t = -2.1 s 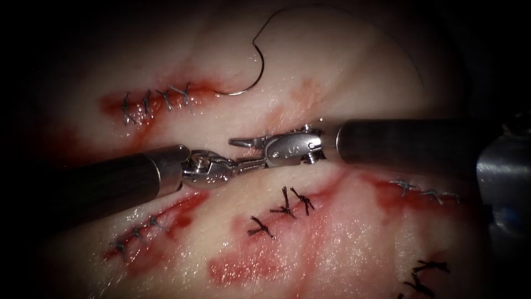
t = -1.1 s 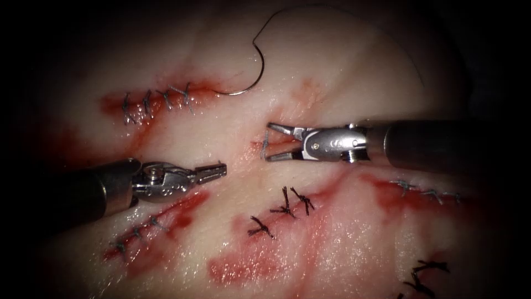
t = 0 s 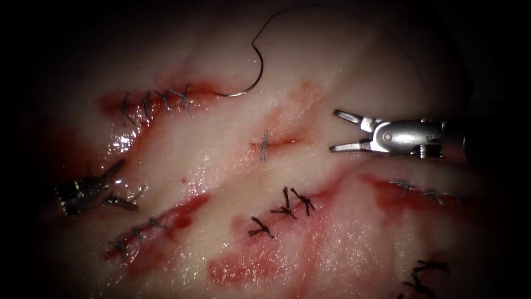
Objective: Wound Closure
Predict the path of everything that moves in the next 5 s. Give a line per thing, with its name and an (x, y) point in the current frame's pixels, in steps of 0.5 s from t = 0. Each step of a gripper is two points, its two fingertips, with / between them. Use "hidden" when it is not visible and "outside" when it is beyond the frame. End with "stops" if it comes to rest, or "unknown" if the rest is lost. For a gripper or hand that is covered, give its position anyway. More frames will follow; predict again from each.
curved suture needle: (251, 78) (251, 78) (251, 78) (251, 78) (251, 78) (249, 78) (253, 84) (267, 101) (279, 116) (289, 122) (304, 130)
thin grey suture thread: (348, 20) (348, 20) (348, 20) (348, 20) (348, 20) (346, 17) (346, 15) (350, 16) (354, 18) (358, 21) (365, 27)
left gripper: (124, 161)/(137, 208) (149, 121)/(167, 173) (173, 81)/(197, 137) (231, 70)/(246, 112) (235, 76)/(246, 116) (237, 88)/(242, 107) (243, 100)/(246, 108) (255, 116)/(259, 124) (265, 129)/(270, 138) (269, 131)/(275, 148) (269, 118)/(283, 179)
right gripper: (334, 111)/(329, 149) (337, 113)/(333, 150) (340, 114)/(337, 151) (344, 106)/(338, 145) (353, 94)/(343, 131) (347, 90)/(336, 121) (337, 86)/(327, 111) (321, 84)/(312, 103) (303, 89)/(296, 104) (292, 103)/(289, 110) (309, 103)/(309, 109)

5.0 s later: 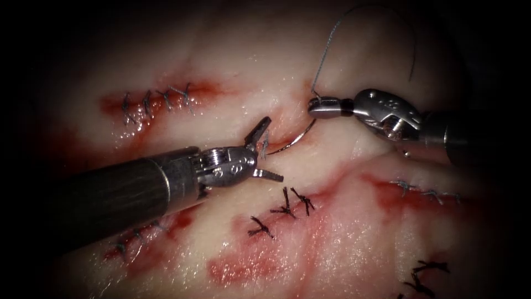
curved suture needle: (304, 130) (299, 139) (292, 147) (287, 150) (286, 151) (288, 153) (289, 151) (293, 145) (302, 131) (300, 114) (293, 110)
thin grey suture thread: (365, 27) (346, 44) (341, 56) (346, 61) (340, 59) (318, 54) (302, 49) (305, 47) (303, 47) (260, 56) (246, 58)
left gripper: (269, 118)/(283, 179) (282, 111)/(293, 169) (288, 121)/(291, 169) (292, 140)/(290, 166) (297, 154)/(295, 159) (300, 154)/(298, 159) (302, 150)/(301, 155) (299, 143)/(302, 156) (281, 128)/(300, 173) (276, 142)/(284, 166) (284, 154)/(285, 159)
right gripper: (309, 103)/(309, 109) (303, 114)/(304, 123) (298, 121)/(300, 132) (295, 124)/(297, 136) (293, 119)/(296, 139) (293, 107)/(294, 146) (298, 100)/(290, 141) (299, 92)/(286, 127) (297, 100)/(294, 113) (288, 88)/(287, 99) (279, 87)/(279, 97)

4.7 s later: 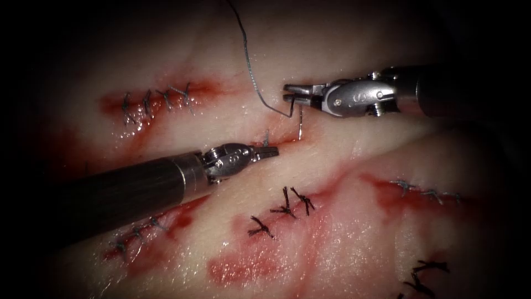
curved suture needle: (297, 110) (290, 110) (278, 111) (280, 112) (282, 112) (284, 113) (283, 115) (284, 115) (285, 115) (285, 117) (281, 121)
thin grey suture thread: (250, 58) (244, 58) (222, 83) (223, 83) (224, 83) (225, 85) (219, 92) (219, 94) (220, 92) (220, 94) (216, 102)
left gripper: (277, 149)/(279, 154) (288, 157)/(289, 163) (290, 164)/(290, 169) (287, 160)/(287, 165) (284, 155)/(284, 161) (282, 152)/(283, 158) (286, 158)/(287, 164) (287, 161)/(288, 167) stops
right gripper: (284, 87)/(283, 97) (276, 86)/(276, 96) (265, 92)/(265, 100) (267, 92)/(267, 101) (269, 93)/(269, 101) (271, 94)/(271, 102) (270, 97)/(270, 105) (271, 98)/(271, 106) (273, 98)/(273, 105) (274, 99)/(273, 107) (271, 104)/(270, 112)

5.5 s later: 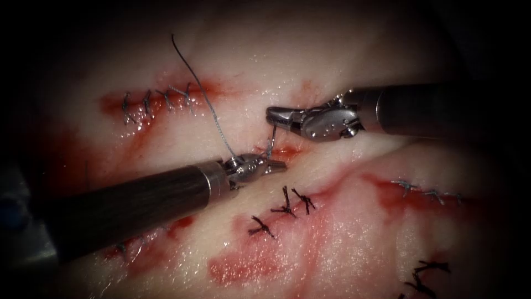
curved suture needle: (278, 126) (282, 131) (284, 136) (285, 137) (287, 135) (291, 129) (295, 122) (293, 120) (291, 120) (288, 126) (286, 129)
thin grey suture thread: (212, 110) (219, 112) (224, 113) (228, 104) (232, 86) (236, 64) (240, 46) (240, 43) (241, 40) (241, 34) (244, 32)
right gripper: (268, 110)/(267, 118) (273, 115)/(272, 123) (275, 122)/(275, 129) (276, 125)/(275, 132) (279, 120)/(278, 129) (284, 111)/(282, 120) (289, 102)/(286, 112) (287, 96)/(284, 106) (284, 93)/(282, 102) (279, 98)/(277, 107) (279, 100)/(276, 110)

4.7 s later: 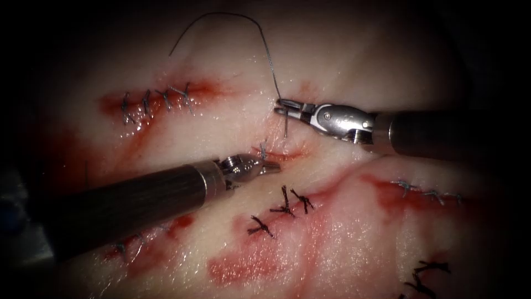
curved suture needle: (286, 128) (285, 130) (285, 132) (284, 134) (283, 134) (282, 135) (282, 135) (282, 134) (282, 132) (282, 154) (282, 178)
thin grey suture thread: (241, 32) (246, 32) (252, 33) (257, 33) (256, 34) (254, 35) (253, 35) (254, 34) (258, 33) (261, 38) (259, 54)
left gripper: (280, 165)/(280, 171) (278, 164)/(278, 170) (276, 162)/(276, 169) (275, 160)/(275, 168) (272, 156)/(270, 170) (270, 152)/(266, 172) (272, 150)/(267, 172) (280, 152)/(276, 170) (283, 158)/(282, 165) (280, 175)/(278, 183) (275, 199)/(272, 208)
right gripper: (277, 100)/(275, 110) (280, 100)/(277, 111) (284, 99)/(280, 112) (287, 98)/(282, 113) (293, 98)/(289, 113) (299, 98)/(296, 112) (301, 99)/(299, 113) (299, 100)/(298, 115) (299, 103)/(296, 117) (300, 106)/(297, 120) (303, 110)/(302, 123)

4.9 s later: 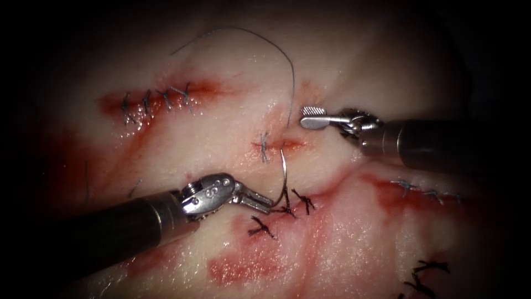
curved suture needle: (280, 184) (288, 156) (295, 128) (297, 110) (309, 124) (310, 129) (315, 129) (326, 127) (319, 129) (313, 131) (308, 133)
thin grey suture thread: (257, 51) (264, 64) (270, 76) (273, 88) (275, 88) (277, 88) (280, 88) (285, 87) (285, 89) stops
left gripper: (273, 203)/(270, 212) (284, 182)/(282, 192) (295, 161)/(295, 171) (304, 148)/(304, 159) (317, 158)/(319, 168) (319, 162)/(320, 172) (315, 161)/(316, 179) (295, 152)/(300, 197) (291, 149)/(294, 180) (287, 147)/(288, 164) (284, 145)/(283, 150)
right gripper: (302, 110)/(300, 123) (309, 108)/(308, 123) (317, 106)/(316, 124) (324, 104)/(323, 121) (314, 105)/(309, 120) (306, 106)/(300, 120) (304, 109)/(301, 115) (316, 101)/(314, 107) (309, 102)/(308, 108) (303, 102)/(302, 108) (298, 102)/(297, 109)

